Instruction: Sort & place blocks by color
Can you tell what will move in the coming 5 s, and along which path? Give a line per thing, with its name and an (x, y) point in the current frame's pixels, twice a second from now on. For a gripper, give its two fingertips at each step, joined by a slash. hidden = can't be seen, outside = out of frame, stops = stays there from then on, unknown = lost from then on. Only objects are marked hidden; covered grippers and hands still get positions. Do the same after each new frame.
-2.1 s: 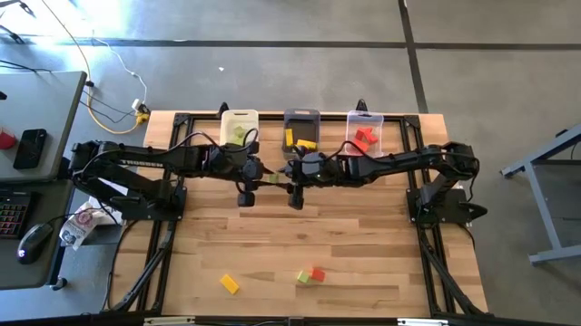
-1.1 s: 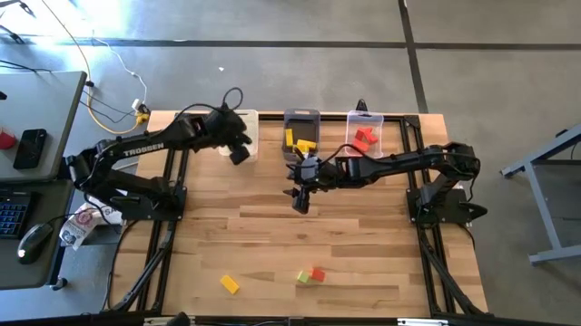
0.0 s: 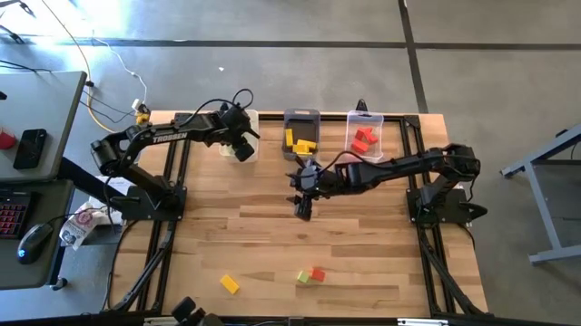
robot's left gripper: (238, 135)/(242, 141) (235, 132)/(243, 141) (238, 135)/(247, 144) (247, 153)/(254, 164) (250, 172)/(256, 183) (250, 175)/(256, 187) (250, 175)/(256, 187) (250, 175)/(256, 187) (250, 178)/(256, 190) (250, 195)/(252, 209) (248, 205)/(247, 221)
robot's right gripper: (288, 199)/(291, 187) (289, 215)/(291, 203) (294, 242)/(296, 229) (308, 271)/(307, 256) (313, 282)/(313, 267) (314, 281)/(315, 267) (315, 278)/(318, 265) (315, 274)/(318, 264) (315, 271)/(317, 266) (314, 251)/(316, 245) (319, 213)/(322, 209)

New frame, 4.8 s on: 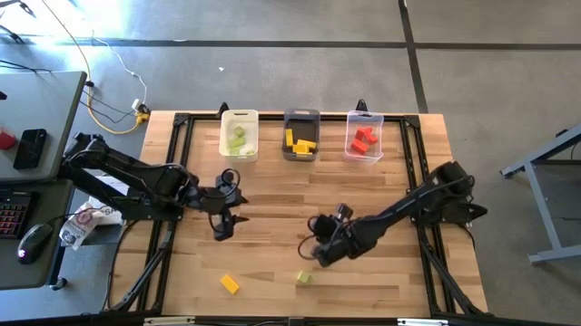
robot's left gripper: (248, 203)/(249, 218) (249, 205)/(247, 221) (250, 205)/(246, 221) (250, 204)/(246, 220) (252, 195)/(248, 211) (253, 183)/(250, 199) (250, 188)/(247, 204) (246, 195)/(242, 210) (240, 217)/(234, 232) (235, 242)/(227, 258) (237, 266)/(228, 281)
robot's right gripper: (317, 230)/(320, 225) (324, 188)/(327, 184) (342, 160)/(346, 156) (353, 145)/(357, 141) (361, 141)/(365, 138) (363, 140)/(369, 136) (363, 140)/(370, 135) (359, 143)/(366, 138) (350, 151)/(357, 146) (343, 166)/(350, 161) (341, 174)/(348, 169)

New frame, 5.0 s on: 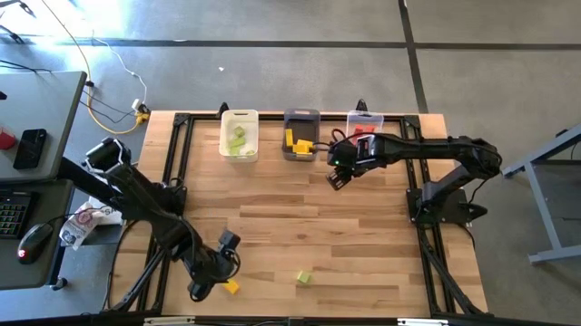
yellow block: (230, 284) (230, 284) (231, 285) (232, 286) (239, 280) (256, 255) (272, 220) (284, 184) (290, 147) (291, 127) (291, 132)
robot's left gripper: (237, 266)/(228, 281) (236, 276)/(227, 291) (235, 276)/(227, 291) (235, 276)/(228, 289) (236, 278)/(233, 284) (253, 255)/(250, 261) (272, 214)/(270, 220) (285, 184)/(284, 190) (291, 147)/(292, 153) (290, 123)/(292, 128) (292, 130)/(294, 135)
robot's right gripper: (341, 174)/(348, 169) (340, 176)/(347, 170) (340, 178)/(347, 172) (340, 178)/(347, 172) (339, 178)/(346, 172) (339, 180)/(346, 173) (339, 182)/(345, 175) (338, 184)/(344, 177) (335, 183)/(340, 175) (331, 183)/(334, 174) (328, 182)/(330, 172)

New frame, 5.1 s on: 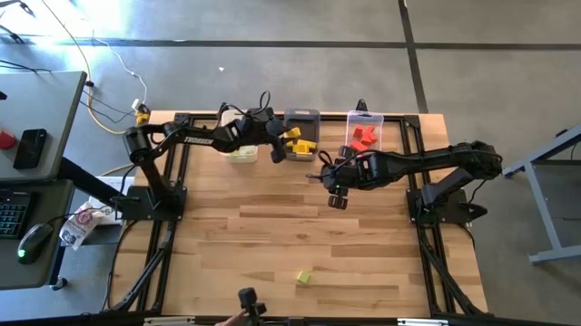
yellow block: (291, 133) (291, 137) (291, 141) (290, 146) stops
robot's left gripper: (292, 132)/(294, 137) (292, 135)/(294, 141) (292, 134)/(294, 142) (290, 131)/(294, 142) (288, 129)/(292, 142) (277, 155)/(279, 169) (269, 192)/(269, 207) (257, 225)/(256, 240) (251, 236)/(251, 251) stops
robot's right gripper: (328, 182)/(330, 172) (327, 182)/(329, 172) (327, 182)/(329, 172) (327, 184)/(329, 174) (327, 185)/(329, 175) (327, 198)/(328, 188) (323, 220)/(322, 205) (323, 244)/(319, 228) (318, 265)/(310, 250) (307, 281)/(302, 265) (302, 282)/(302, 267)

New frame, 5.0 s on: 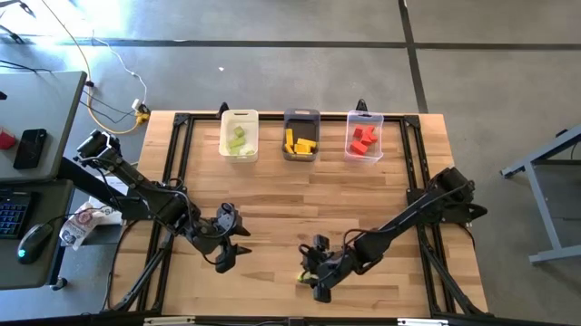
green block: (303, 276) (303, 276) (303, 276) (303, 276) (303, 275) (300, 269) (292, 254) (283, 229) (280, 209) (281, 197) (282, 187)
robot's left gripper: (250, 236)/(251, 251) (250, 236)/(251, 251) (250, 236)/(251, 251) (250, 236)/(251, 251) (251, 234)/(252, 250) (253, 227)/(255, 243) (255, 225)/(254, 242) (265, 207)/(269, 220) (272, 186)/(277, 198) (275, 180)/(279, 190) (275, 179)/(279, 189)
robot's right gripper: (302, 282)/(302, 267) (303, 280)/(305, 265) (303, 281)/(306, 267) (302, 283)/(305, 269) (304, 279)/(306, 270) (304, 278)/(305, 273) (293, 261)/(294, 255) (283, 233)/(284, 227) (280, 211)/(281, 205) (281, 195)/(282, 189) (277, 190)/(278, 184)

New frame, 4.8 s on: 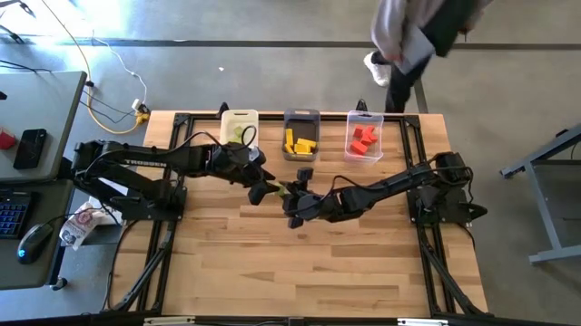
green block: (282, 189) (281, 185) (268, 171) hidden hidden hidden hidden (233, 148) stops
robot's left gripper: (275, 179)/(279, 189) (277, 180)/(279, 187) (273, 174)/(274, 179) (247, 145)/(251, 149) (238, 137)/(242, 141) (239, 136)/(248, 145) (251, 147)/(257, 158) (244, 170)/(246, 184) (235, 183)/(234, 197) (234, 191)/(232, 206) (233, 182)/(233, 197)
robot's right gripper: (279, 192)/(280, 186) (277, 188)/(278, 182) (278, 186)/(281, 174) (279, 184)/(283, 172) (279, 184)/(283, 172) (282, 179)/(287, 167) (279, 189)/(282, 177) (283, 182)/(287, 170) (291, 167)/(294, 155) (293, 166)/(297, 155) (304, 167)/(308, 156)

